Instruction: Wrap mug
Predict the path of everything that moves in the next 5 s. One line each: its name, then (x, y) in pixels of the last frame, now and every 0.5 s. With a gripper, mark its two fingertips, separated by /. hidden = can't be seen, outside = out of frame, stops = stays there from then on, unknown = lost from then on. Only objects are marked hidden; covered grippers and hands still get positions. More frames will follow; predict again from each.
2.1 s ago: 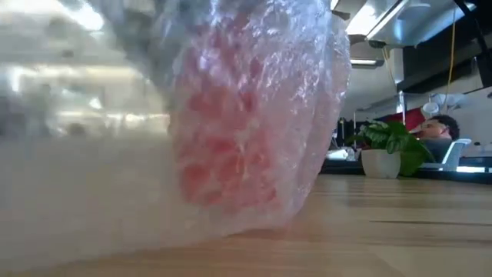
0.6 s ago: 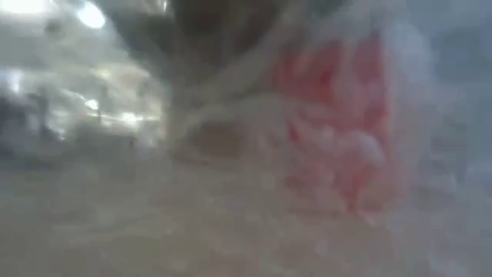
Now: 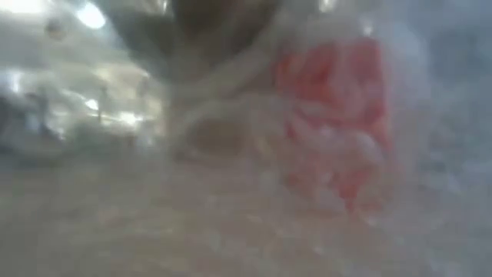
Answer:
left gripper: outside outside (42, 50)/(35, 104) (68, 43)/(68, 119) (88, 53)/(88, 134) (79, 65)/(79, 135) (70, 76)/(70, 135) (86, 74)/(80, 113) (104, 71)/(91, 91) (136, 75)/(117, 72) (170, 79)/(147, 62)

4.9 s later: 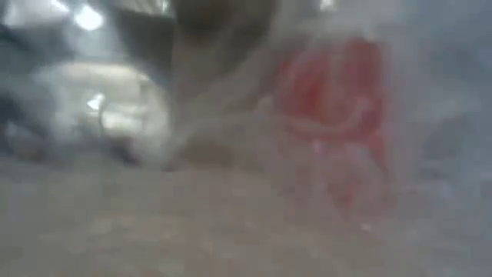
clear bubble wrap: (246, 138) (248, 136) (250, 134) (253, 132) (251, 134) (255, 129) (269, 118) (279, 111) (277, 112) stops
left gripper: (169, 81)/(146, 62) (176, 70)/(155, 62) (184, 62)/(164, 60) (198, 62)/(176, 53) (194, 64)/(169, 62) (195, 65)/(168, 76) (211, 62)/(184, 75) (224, 58)/(197, 69) (225, 60)/(201, 69) stops

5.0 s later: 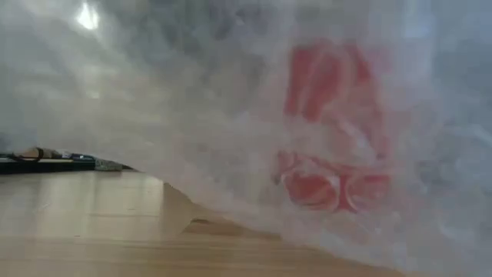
red mug: (335, 127) (335, 127) (335, 127) (324, 126) (300, 128) (284, 129) (281, 128) (281, 127) (281, 126) (285, 128) (269, 128)
clear bubble wrap: (275, 113) (275, 113) (327, 105) (327, 102) (216, 102) (194, 91) (208, 88) (223, 88) (238, 88) (220, 88) (211, 88)
left gripper: (227, 62)/(204, 69) (223, 69)/(196, 77) (188, 73)/(131, 118) (246, 92)/(204, 124) (221, 35)/(198, 50) (221, 22)/(204, 34) (226, 20)/(211, 32) (229, 16)/(215, 30) (233, 12)/(219, 27) (169, 12)/(148, 33) (108, 42)/(104, 81)
right gripper: outside outside outside outside (281, 77)/(300, 77) (274, 80)/(294, 80) (274, 76)/(293, 76) (275, 71)/(295, 71) (277, 65)/(296, 65) (280, 77)/(299, 77) (261, 81)/(281, 81)

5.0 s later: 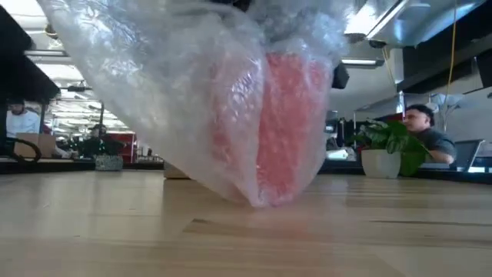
red mug: (269, 128) (254, 128) (250, 123) (256, 125) (254, 127) (265, 128) (247, 127) (229, 125) (218, 125) stops
clear bubble wrap: (211, 88) (244, 104) (244, 104) (248, 104) (248, 105) (244, 100) (229, 103) (214, 105) (205, 107) stops
left gripper: (108, 42)/(104, 81) (211, 42)/(204, 62) (231, 23)/(219, 46) (228, 35)/(215, 54) (211, 54)/(200, 77) (119, 23)/(121, 32) (152, 22)/(149, 35) (184, 20)/(176, 37) (202, 18)/(191, 38) stops
right gripper: (261, 81)/(281, 81) (250, 85)/(269, 85) (254, 65)/(273, 65) (254, 35)/(273, 35) (227, 27)/(246, 23) (254, 35)/(273, 35) (239, 51)/(258, 51) (225, 67)/(243, 67) (217, 77)/(234, 77) outside (234, 19)/(256, 18)

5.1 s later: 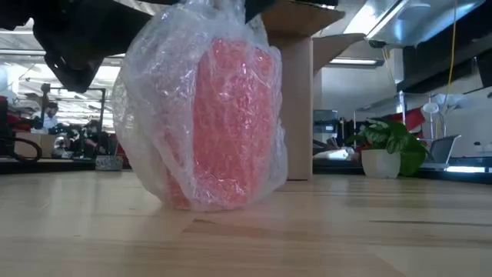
red mug: (218, 125) (218, 125) (228, 122) (224, 122) (224, 122) (240, 124) (243, 125) (243, 125) (238, 121) (231, 119) (219, 122)
clear bubble wrap: (202, 109) (204, 110) (217, 109) (215, 109) (217, 110) (237, 113) (241, 114) (241, 114) (233, 113) (226, 113) (215, 116)
left gripper: (200, 15)/(188, 38) (204, 12)/(188, 35) outside outside (201, 9)/(188, 31) (219, 24)/(204, 47) (223, 27)/(208, 50) (223, 27)/(208, 50) (192, 12)/(182, 32) outside (177, 5)/(167, 26)
right gripper: (227, 27)/(246, 23) (215, 50)/(234, 50) (227, 77)/(244, 77) (224, 77)/(242, 77) (224, 77)/(242, 77) outside (273, 19)/(288, 19) (240, 33)/(264, 33) (229, 46)/(251, 46) (224, 54)/(245, 54) (212, 65)/(230, 66)

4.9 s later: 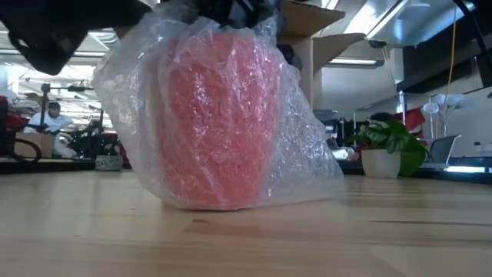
red mug: (218, 120) (224, 128) (224, 127) (224, 127) (226, 128) (230, 130) (230, 131) (223, 130) (232, 131) stops
clear bubble wrap: (214, 115) (222, 121) (222, 120) (222, 120) (224, 121) (228, 124) (221, 122) (221, 124) (237, 128) (238, 124) (238, 124)
left gripper: (177, 0)/(165, 19) (179, 25)/(172, 55) (184, 22)/(175, 49) (189, 18)/(179, 42) (192, 22)/(181, 45) (192, 31)/(182, 55) (141, 25)/(139, 41) outside outside outside outside
right gripper: (211, 73)/(231, 73) (214, 34)/(228, 36) (214, 53)/(229, 55) (215, 73)/(231, 73) (218, 64)/(233, 65) (215, 37)/(227, 40) (201, 46)/(213, 49) (200, 71)/(216, 72) (218, 83)/(235, 83) (220, 43)/(232, 43) (219, 60)/(233, 56)

